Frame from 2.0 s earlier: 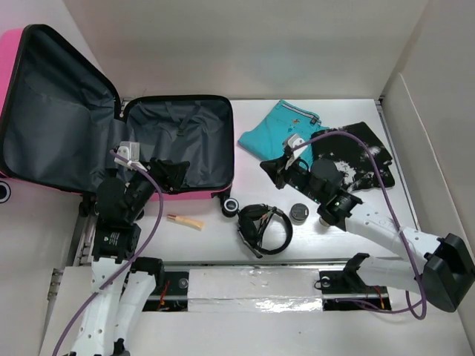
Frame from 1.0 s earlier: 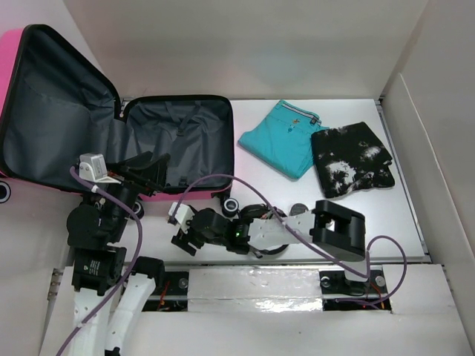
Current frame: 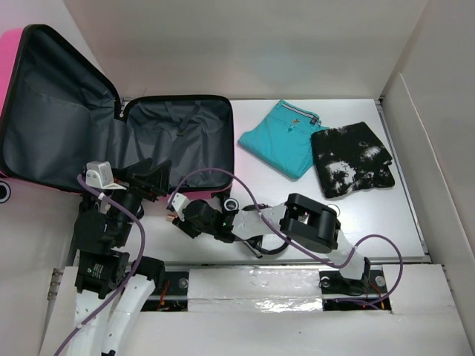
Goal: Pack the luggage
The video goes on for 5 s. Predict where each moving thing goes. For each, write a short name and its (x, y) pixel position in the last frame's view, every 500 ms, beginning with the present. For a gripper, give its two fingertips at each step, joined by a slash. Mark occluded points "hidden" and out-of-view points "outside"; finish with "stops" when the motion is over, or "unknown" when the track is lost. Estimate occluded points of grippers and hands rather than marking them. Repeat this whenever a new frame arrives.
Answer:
beige cosmetic tube: (185, 222) (187, 218) (175, 159) (181, 168) stops
small foundation bottle: hidden hidden (325, 221) (325, 221) (325, 221) (325, 221) (325, 220) hidden (209, 153) (187, 172) (192, 178)
robot's left gripper: (153, 156)/(170, 158) (153, 156)/(171, 158) (153, 156)/(170, 157) (156, 156)/(167, 157) (160, 157)/(171, 158) (165, 158)/(177, 161) stops
robot's right gripper: (183, 224)/(188, 216) (187, 220)/(190, 216) (173, 165)/(185, 152) (237, 161)/(237, 161) (311, 197)/(333, 204) (327, 205)/(347, 218) (328, 206)/(341, 213) (288, 167)/(302, 170) (194, 134)/(206, 131) (173, 155)/(191, 146) (264, 154)/(264, 154)

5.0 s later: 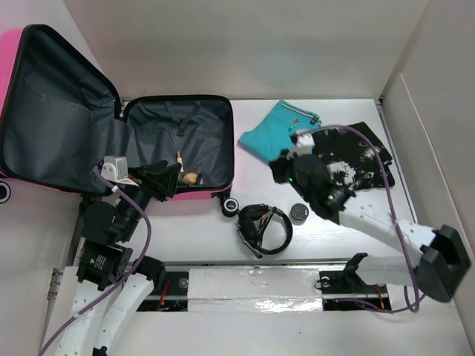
round dark-lidded jar: (299, 214) (299, 214) (297, 214) hidden (236, 170) (182, 159) stops
black headphones: (264, 230) (264, 230) (262, 229) (261, 230) (261, 230) (261, 230) (261, 230) (261, 230) (251, 219) (218, 173) (183, 139)
robot's right gripper: (271, 161)/(272, 161) (294, 208)/(318, 211) (286, 209)/(308, 210) (289, 191)/(307, 191) (209, 143)/(225, 137) (179, 160)/(199, 149) (261, 170)/(261, 170) (278, 225)/(294, 218) (285, 220)/(285, 220) (285, 176)/(285, 176) (210, 125)/(210, 125)

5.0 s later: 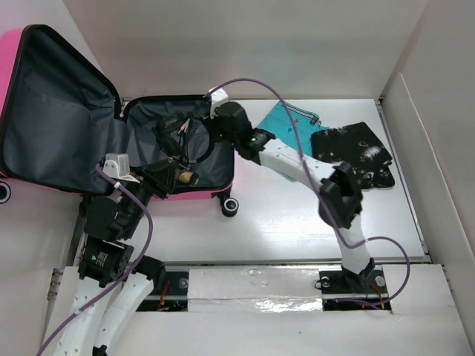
black headphones: (183, 139) (180, 150) (184, 152) stops
black and white tie-dye garment: (352, 159) (352, 159) (352, 159) (352, 159) (352, 159) (352, 159) (352, 159) (352, 159) (352, 159) (352, 159) (344, 167)
robot's left gripper: (169, 159)/(178, 159) (171, 158)/(174, 158) (180, 157)/(182, 157) (231, 139)/(232, 139) (246, 78)/(253, 77) (306, 150)/(311, 150) (305, 180)/(323, 178) (315, 172)/(331, 167) (318, 168)/(330, 163) (324, 166)/(327, 165) (324, 162)/(327, 162)
robot's right gripper: (210, 126)/(210, 126) (194, 140)/(204, 135) (259, 118)/(259, 118) (338, 134)/(338, 134) (336, 147)/(336, 147) (349, 151)/(349, 151) (362, 148)/(375, 148) (360, 151)/(374, 151) (356, 152)/(370, 151) (352, 153)/(366, 151) (353, 148)/(366, 147)

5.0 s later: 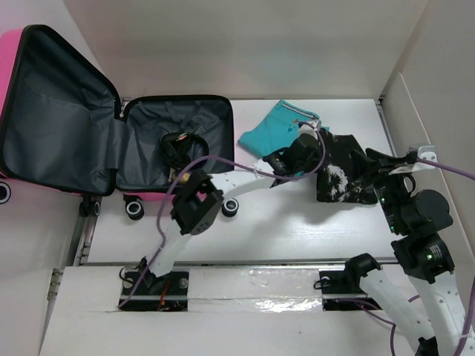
black and white tie-dye garment: (344, 167) (266, 140) (206, 127) (190, 133) (183, 141) stops
folded turquoise shorts: (284, 139) (283, 138) (282, 137) (282, 137) (282, 137) (282, 137) (282, 137) (284, 137) (286, 136) (290, 133) (251, 128)
robot's left gripper: (324, 162)/(327, 162) (253, 119)/(256, 119) (179, 123)/(181, 122) (146, 145)/(149, 144) (136, 135)/(141, 131) (272, 122)/(273, 122) (258, 157)/(277, 148) (258, 158)/(272, 145) (263, 152)/(271, 144) (263, 144)/(265, 143) (247, 115)/(249, 114)
robot's right gripper: (353, 148)/(366, 147) (345, 149)/(357, 148) (330, 158)/(341, 158) (329, 157)/(340, 156) (327, 158)/(327, 158) (330, 158)/(332, 158) (325, 157)/(345, 157) stops

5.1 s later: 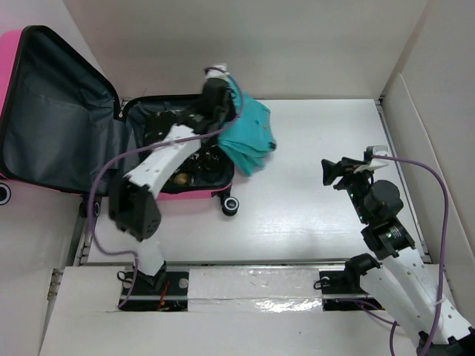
pink suitcase: (116, 126) (116, 126) (116, 126) (116, 126) (116, 126) (116, 126) (123, 124) (154, 124) (166, 132) (172, 141) (172, 141)
folded turquoise shorts: (245, 128) (192, 132) (183, 139) (183, 139) (183, 139) (183, 139) (183, 139) (183, 139) hidden hidden hidden
robot's left gripper: (232, 109)/(235, 108) (147, 144)/(150, 142) (131, 151)/(143, 141) (76, 162)/(78, 160) (67, 203)/(73, 191) (52, 187)/(56, 177) (62, 175)/(63, 173) (138, 140)/(140, 139) (182, 180)/(184, 179) (150, 146)/(164, 136) (80, 138)/(84, 130)
robot's right gripper: (324, 158)/(343, 157) (325, 158)/(344, 156) (327, 159)/(327, 159) (317, 161)/(317, 161) (307, 166)/(315, 162) (304, 167)/(313, 163) (303, 167)/(312, 164) (301, 169)/(309, 166) (300, 171)/(308, 168) (293, 174)/(293, 174) (294, 171)/(294, 171)

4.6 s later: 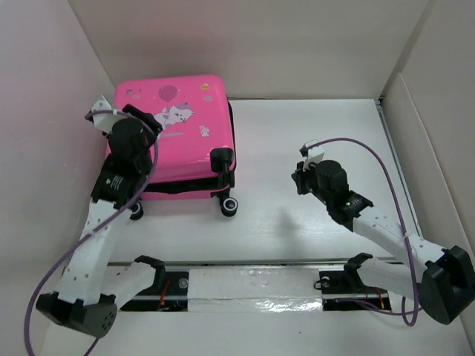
pink suitcase: (172, 141) (173, 141) (176, 141) (206, 139) (232, 135) (234, 133) (234, 133) (244, 140) (263, 148) (268, 145) (268, 145)
robot's left gripper: (139, 125)/(149, 115) (83, 143)/(87, 136) (94, 161)/(97, 156) (139, 166)/(143, 162) (213, 190)/(220, 187) (174, 121)/(191, 105) (148, 114)/(165, 97) (143, 120)/(160, 104) (161, 146)/(175, 131) (169, 143)/(181, 129) (181, 138)/(193, 126)
robot's right gripper: (293, 174)/(293, 174) (294, 171)/(294, 171) (297, 168)/(297, 168) (305, 165)/(305, 165) (321, 162)/(323, 161) (272, 174)/(293, 160) (244, 179)/(258, 161) (261, 175)/(271, 166) (303, 185)/(326, 177) (329, 151)/(356, 151) (357, 153)/(357, 153)

